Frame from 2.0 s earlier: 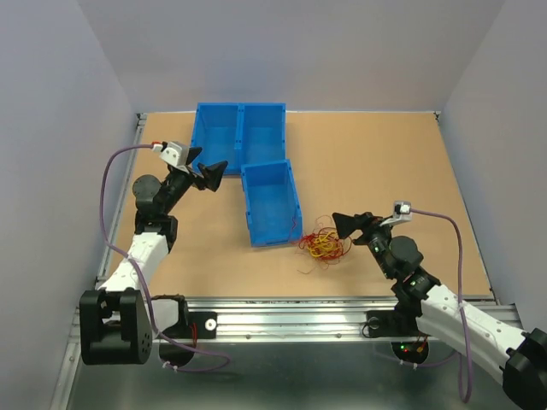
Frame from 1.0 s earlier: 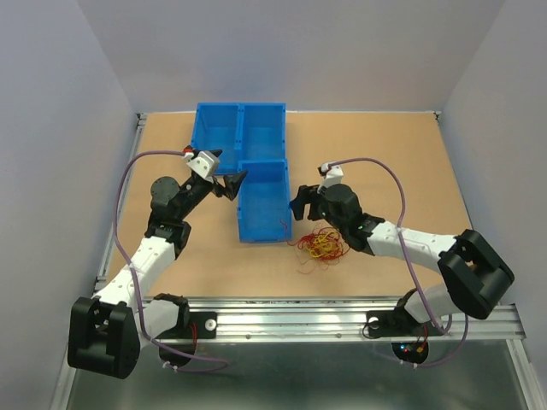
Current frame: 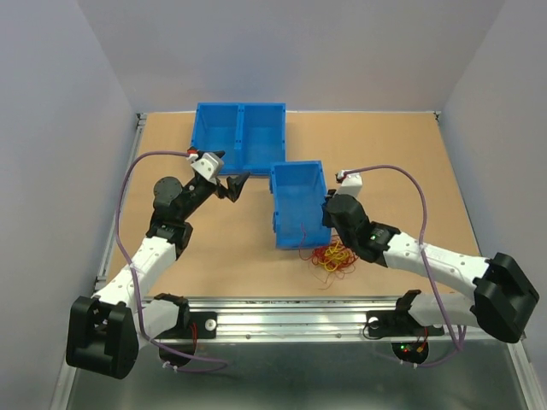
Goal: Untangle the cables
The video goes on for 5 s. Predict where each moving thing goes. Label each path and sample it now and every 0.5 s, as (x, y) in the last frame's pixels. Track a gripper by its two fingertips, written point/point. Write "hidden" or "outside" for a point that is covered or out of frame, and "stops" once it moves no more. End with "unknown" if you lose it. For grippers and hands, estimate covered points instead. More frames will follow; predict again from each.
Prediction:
single blue bin: (301, 205) (350, 182) (390, 176) stops
yellow cable: (334, 255) (336, 252) (336, 252) (338, 252) (315, 232) (305, 230) (298, 196) (277, 180) (254, 206) (282, 249) (280, 249)
thick red tangled cable: (332, 255) (332, 250) (332, 250) (336, 251) (313, 232) (304, 228) (290, 193) (265, 179) (253, 200) (277, 236) (276, 236)
long thin red wire: (332, 261) (332, 255) (332, 256) (336, 256) (313, 238) (301, 235) (292, 198) (287, 187) (263, 224) (276, 261) (274, 262)
thin orange-red looped wire: (334, 258) (333, 254) (334, 254) (338, 254) (315, 235) (303, 233) (293, 198) (275, 188) (258, 210) (278, 247) (277, 248)
robot's left gripper: (225, 152)/(249, 171) (228, 153)/(251, 173) (294, 203)/(302, 231) (328, 246)/(328, 250) (309, 214)/(309, 214) (302, 217)/(302, 217) (255, 168)/(255, 168) (189, 145)/(189, 145) (254, 180)/(254, 180) (274, 212)/(274, 212) (265, 181)/(275, 213)
robot's right gripper: (325, 203)/(327, 203) (373, 187)/(375, 187) (385, 166)/(409, 180) (380, 182)/(402, 193) (345, 210)/(359, 211) (306, 237)/(319, 230) (316, 210)/(316, 210) (375, 208)/(375, 208) (316, 234)/(333, 227) (279, 242)/(288, 231) (285, 229)/(285, 229)

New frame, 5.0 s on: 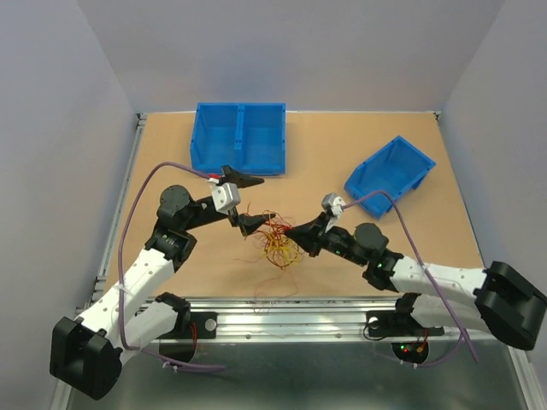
yellow cable: (280, 249) (315, 229) (312, 237) (309, 220) (287, 192) (298, 225) (301, 239) (288, 210) (255, 184) (300, 245) (296, 263)
thick red tangled cable: (276, 236) (315, 208) (309, 217) (316, 205) (310, 192) (320, 223) (313, 228) (307, 204) (256, 174) (304, 236) (303, 256)
long thin red wire: (274, 262) (303, 242) (301, 245) (306, 228) (306, 202) (308, 230) (306, 238) (306, 213) (270, 195) (309, 256) (303, 269)
thin orange-red looped wire: (277, 248) (313, 222) (310, 229) (314, 217) (305, 200) (310, 228) (309, 235) (308, 213) (259, 195) (308, 254) (303, 267)
robot's left gripper: (265, 181)/(276, 213) (287, 198)/(291, 226) (298, 206)/(302, 235) (309, 216)/(309, 216) (272, 179)/(272, 179) (298, 218)/(298, 218) (295, 231)/(295, 231) (272, 194)/(272, 194) (246, 169)/(246, 169) (291, 232)/(291, 232) (301, 233)/(296, 259)
robot's right gripper: (285, 229)/(285, 229) (326, 210)/(326, 210) (318, 215)/(318, 215) (321, 214)/(321, 214) (376, 214)/(379, 215) (310, 232)/(331, 222) (313, 224)/(314, 224) (358, 206)/(358, 207) (381, 215)/(389, 219) (313, 244)/(331, 227) (299, 251)/(299, 250)

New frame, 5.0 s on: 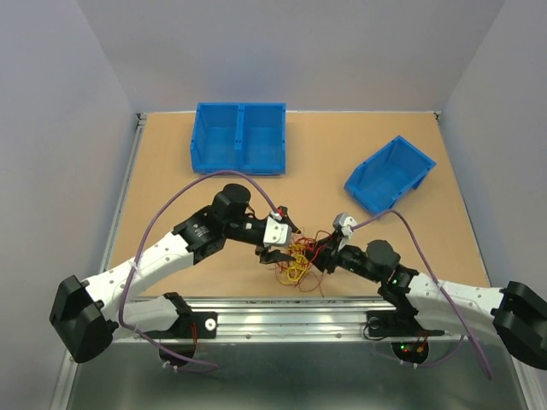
yellow cable: (296, 263) (306, 248) (305, 227) (294, 195) (299, 223) (303, 251) (321, 229) (328, 221) (319, 224) (316, 223) (314, 222)
thick red tangled cable: (303, 256) (309, 242) (307, 227) (298, 203) (302, 226) (306, 249) (316, 232) (325, 228) (320, 229) stops
long thin red wire: (303, 269) (309, 255) (313, 241) (313, 222) (314, 239) (315, 255) (325, 237) (332, 230) (328, 231) (325, 231) (323, 230)
thin orange-red looped wire: (303, 267) (309, 254) (315, 249) (318, 246) (320, 256) (322, 266) (330, 243) (336, 233) (331, 234) (329, 232) (327, 231)
robot's left gripper: (301, 234)/(296, 259) (303, 222)/(300, 254) (305, 242)/(305, 242) (259, 171)/(259, 171) (289, 201)/(289, 201) (303, 246)/(303, 246) (299, 208)/(301, 215) (281, 190)/(292, 214) (300, 217)/(303, 239) (310, 218)/(312, 226) (312, 217)/(312, 217)
robot's right gripper: (298, 253)/(301, 248) (316, 233)/(316, 233) (311, 234)/(311, 234) (370, 216)/(370, 216) (342, 225)/(361, 221) (300, 258)/(311, 240) (323, 226)/(323, 226) (332, 228)/(332, 228) (324, 227)/(324, 227) (315, 228)/(315, 228) (317, 221)/(325, 219)

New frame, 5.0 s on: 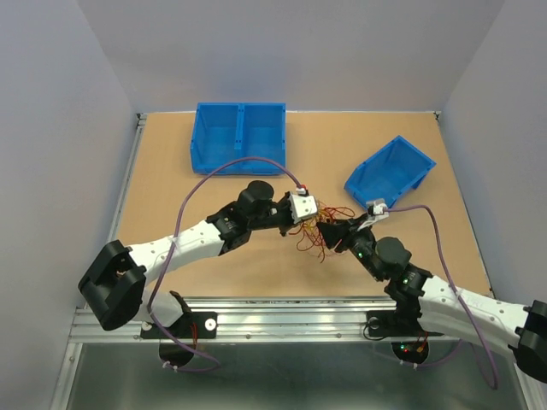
yellow cable: (314, 222) (315, 225) (317, 234) (272, 166) (257, 150) (241, 134) (226, 122) (208, 126) (220, 139) (221, 149) (221, 149)
thick red tangled cable: (318, 229) (315, 232) (330, 210) (320, 203) (321, 212) (322, 220) (323, 226) stops
long thin red wire: (323, 230) (322, 233) (334, 208) (325, 205) (327, 211) (329, 217) (331, 222) stops
thin orange-red looped wire: (327, 231) (327, 233) (337, 209) (330, 208) (333, 211) (336, 215) (338, 218) stops
robot's left gripper: (312, 217)/(312, 217) (312, 226)/(312, 226) (306, 243)/(306, 243) (264, 152)/(264, 152) (158, 88)/(158, 88) (140, 83)/(140, 83) (199, 66)/(199, 66) (206, 80)/(206, 80) (211, 107)/(225, 111) (251, 134)/(274, 151) (285, 177)/(299, 199)
robot's right gripper: (317, 221)/(325, 219) (315, 223)/(325, 221) (335, 212)/(351, 215) (340, 212)/(356, 214) (351, 216)/(351, 216) (357, 212)/(358, 212) (351, 215)/(353, 215) (350, 215)/(352, 215) (349, 215)/(352, 215) (318, 231)/(338, 228) (319, 224)/(336, 223)

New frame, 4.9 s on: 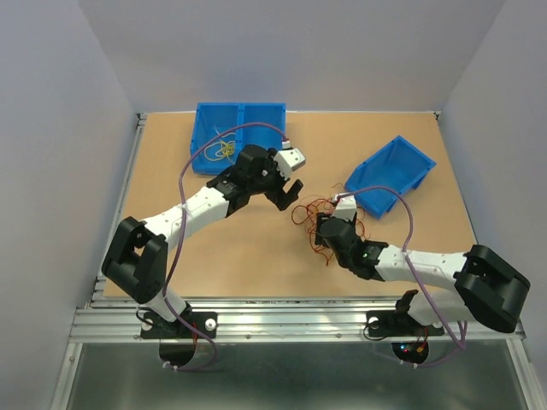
thick red tangled cable: (323, 226) (323, 225) (324, 225) (325, 228) (305, 219) (304, 214) (309, 208) (304, 195) (294, 175) (265, 157) (196, 180)
long thin red wire: (331, 222) (331, 222) (331, 222) (332, 220) (321, 191) (320, 162) (345, 139) (383, 113) (410, 102) (415, 108) (470, 165)
robot's left gripper: (283, 176)/(298, 197) (293, 185)/(305, 206) (299, 190)/(310, 211) (308, 201)/(317, 221) (295, 185)/(306, 204) (285, 169)/(298, 189) (283, 177)/(296, 195) (284, 178)/(284, 178) (285, 166)/(285, 166) (239, 141)/(239, 141) (161, 166)/(169, 168)
robot's right gripper: (318, 225)/(337, 224) (322, 221)/(323, 221) (315, 217)/(315, 217) (320, 212)/(320, 212) (337, 149)/(337, 149) (349, 61)/(349, 61) (407, 25)/(407, 25) (484, 15)/(484, 15) outside outside outside

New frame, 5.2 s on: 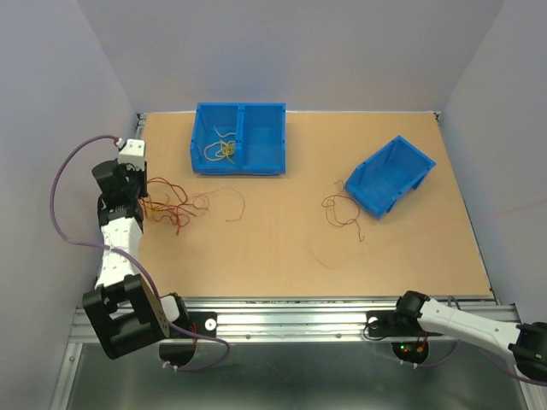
long thin red wire: (521, 208) (503, 217) (393, 167) (339, 221) (316, 252) (319, 263) (318, 264) (318, 261) (315, 257) (302, 247) (299, 245)
robot's left gripper: (133, 177)/(142, 178) (135, 167)/(159, 175) (186, 160)/(206, 173) (184, 163)/(206, 174) (188, 168)/(209, 179) (190, 168)/(211, 180) (192, 168)/(212, 180) (192, 168)/(212, 181) (192, 168)/(212, 181) (192, 169)/(212, 181) (208, 173)/(225, 188)
robot's right gripper: outside outside (425, 20)/(425, 20) (325, 71)/(325, 71) (286, 200)/(286, 200) (297, 246)/(312, 240) (288, 263)/(307, 253) (295, 258)/(295, 258) (290, 240)/(290, 240) (317, 163)/(317, 163) (312, 189)/(338, 186)

